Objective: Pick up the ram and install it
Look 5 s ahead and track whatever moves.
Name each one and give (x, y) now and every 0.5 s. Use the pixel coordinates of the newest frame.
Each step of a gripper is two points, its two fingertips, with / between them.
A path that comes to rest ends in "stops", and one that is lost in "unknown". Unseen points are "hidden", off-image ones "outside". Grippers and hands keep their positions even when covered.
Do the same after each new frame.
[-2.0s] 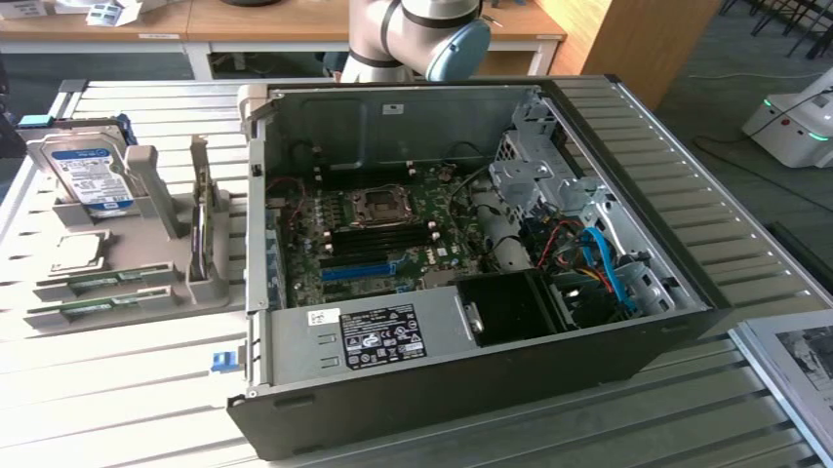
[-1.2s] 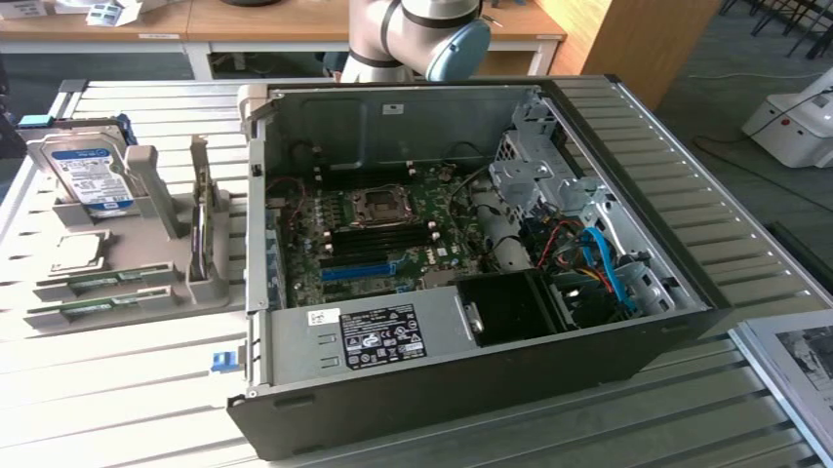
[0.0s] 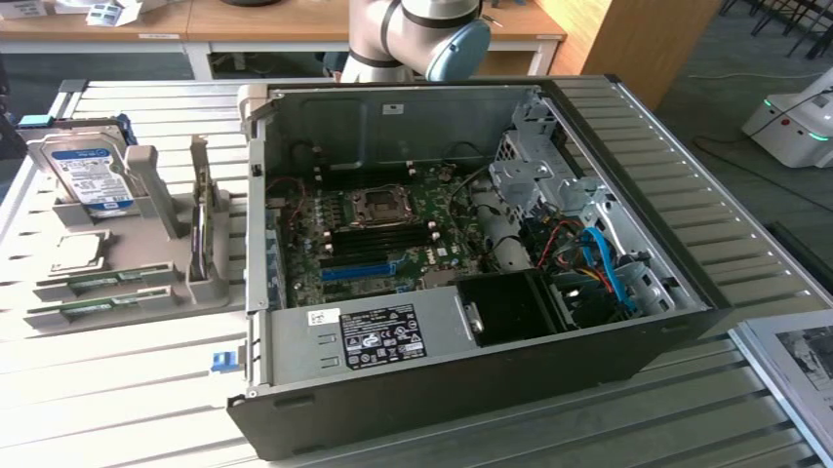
black robot gripper: (18, 147)/(10, 159) (20, 149)/(11, 161) (21, 149)/(12, 162) (21, 149)/(12, 162) (21, 150)/(12, 163) (22, 151)/(13, 165) (24, 153)/(14, 167) (25, 155)/(14, 169) (29, 161)/(19, 176) (34, 168)/(23, 183) (39, 174)/(28, 190)

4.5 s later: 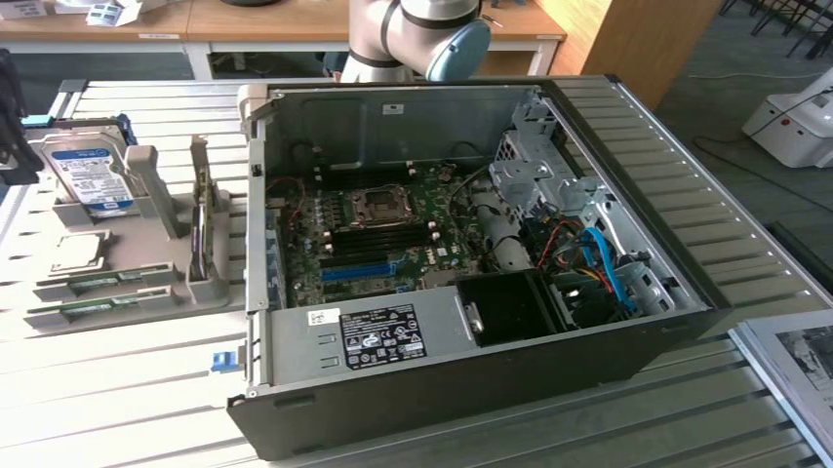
black robot gripper: (34, 168)/(23, 183) (39, 174)/(28, 190) (43, 181)/(33, 196) (48, 187)/(38, 202) (52, 193)/(43, 208) (57, 199)/(48, 215) (62, 205)/(52, 221) (66, 211)/(57, 227) (70, 216)/(61, 232) (74, 221)/(64, 237) (76, 226)/(68, 242)

